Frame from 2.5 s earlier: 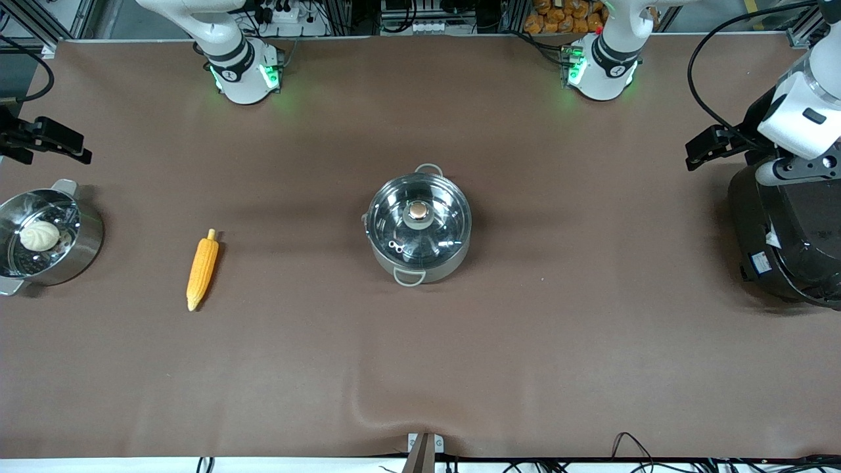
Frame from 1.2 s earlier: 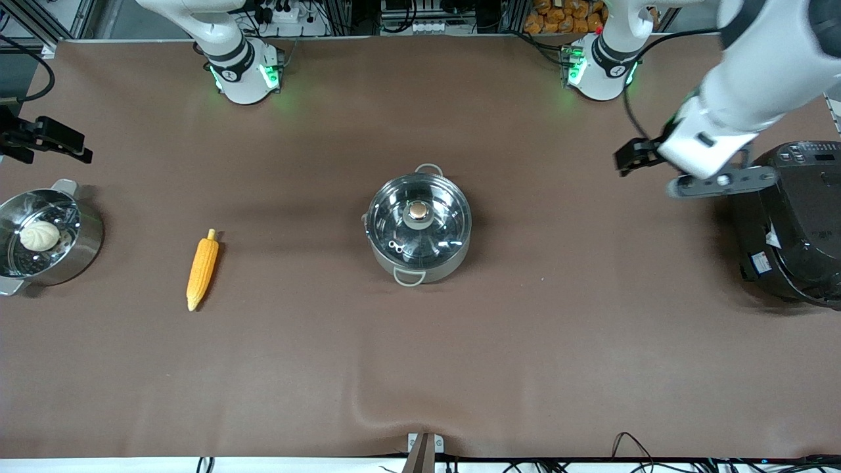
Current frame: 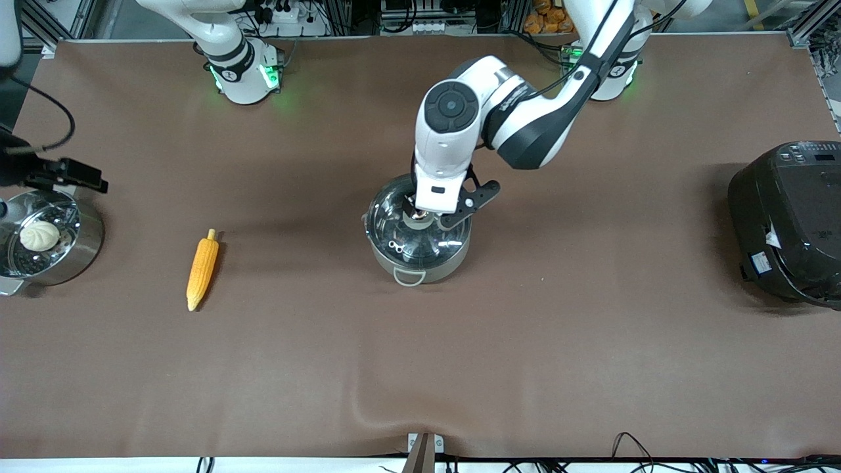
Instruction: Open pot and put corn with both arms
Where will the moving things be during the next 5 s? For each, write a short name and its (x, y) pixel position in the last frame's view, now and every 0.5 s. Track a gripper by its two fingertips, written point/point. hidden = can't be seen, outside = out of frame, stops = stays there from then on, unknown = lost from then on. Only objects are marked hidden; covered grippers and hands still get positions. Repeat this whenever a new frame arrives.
yellow corn cob: (202, 269) (202, 269) (202, 269) (202, 269) (202, 269) (202, 269) (202, 262) (221, 256) (308, 238) (368, 232) (394, 230)
glass pot lid with knob: (418, 219) (418, 219) (418, 219) (418, 219) (418, 219) (418, 219) (444, 212) (494, 210) (583, 230) (621, 243) (623, 248)
robot's left gripper: (418, 212)/(450, 188) (407, 213)/(439, 192) (407, 215)/(434, 198) (408, 215)/(425, 204) (408, 215)/(425, 205) (408, 216)/(425, 205) (417, 203)/(436, 192) (481, 199)/(502, 186) (584, 226)/(608, 216) (624, 238)/(647, 228) (622, 244)/(643, 235)
robot's right gripper: (54, 187)/(104, 188) (90, 229)/(135, 230) (153, 249)/(191, 248) (166, 262)/(201, 263) (179, 271)/(212, 271) (186, 268)/(214, 269) (196, 264)/(211, 265) (218, 256)/(233, 253) (310, 237)/(313, 236) (370, 224)/(372, 223) (395, 232)/(396, 231)

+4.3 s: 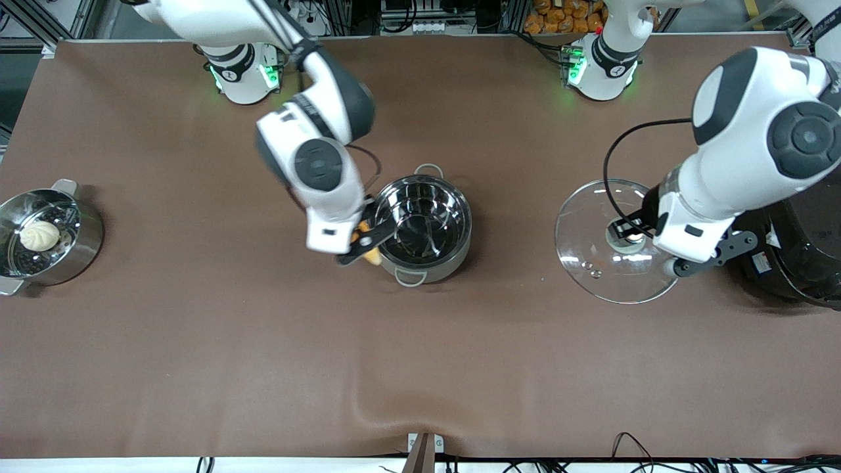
yellow corn cob: (359, 233) (385, 231) (404, 230) (409, 230) stops
glass pot lid with knob: (620, 242) (623, 246) (622, 252) (609, 252) (595, 252) (583, 252) (577, 254) stops
robot's left gripper: (616, 235)/(639, 225) (621, 242)/(643, 233) (619, 249)/(640, 240) (605, 249)/(625, 241) (589, 248)/(608, 241) (580, 245)/(597, 239) (573, 249)/(590, 243) (573, 250)/(589, 244) (571, 257)/(603, 245) (608, 247)/(647, 232) (636, 222)/(682, 208)
robot's right gripper: (351, 229)/(353, 228) (389, 229)/(391, 228) (399, 235)/(401, 234) (406, 234)/(407, 233) (402, 236)/(419, 227) (392, 244)/(425, 228) (325, 246)/(367, 234) (220, 243)/(266, 234) (165, 234)/(209, 229) (145, 215)/(189, 208) (91, 195)/(141, 190)

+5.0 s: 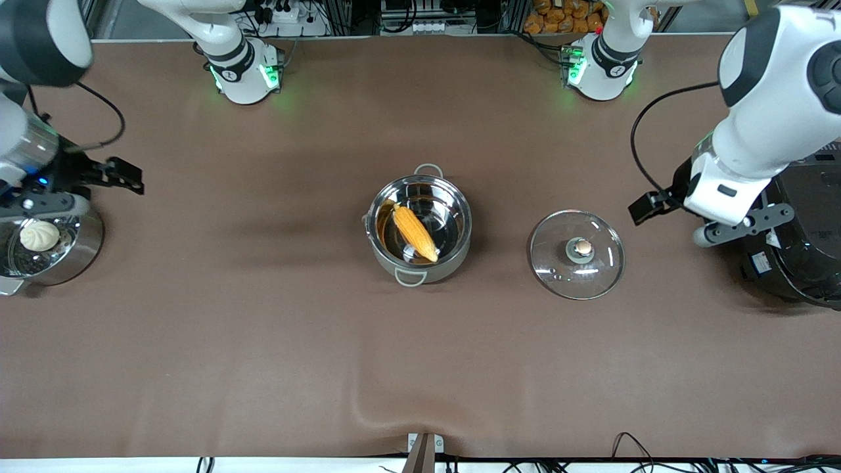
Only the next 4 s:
robot's left gripper: (636, 222)/(682, 208) (647, 206)/(695, 194) (682, 186)/(734, 174) (683, 180)/(736, 169) (685, 181)/(739, 171) (681, 180)/(737, 178) (688, 181)/(743, 178) (694, 180)/(749, 177) (695, 181)/(751, 178)
robot's right gripper: (91, 195)/(141, 190) (42, 171)/(97, 168) (31, 156)/(88, 156) stops

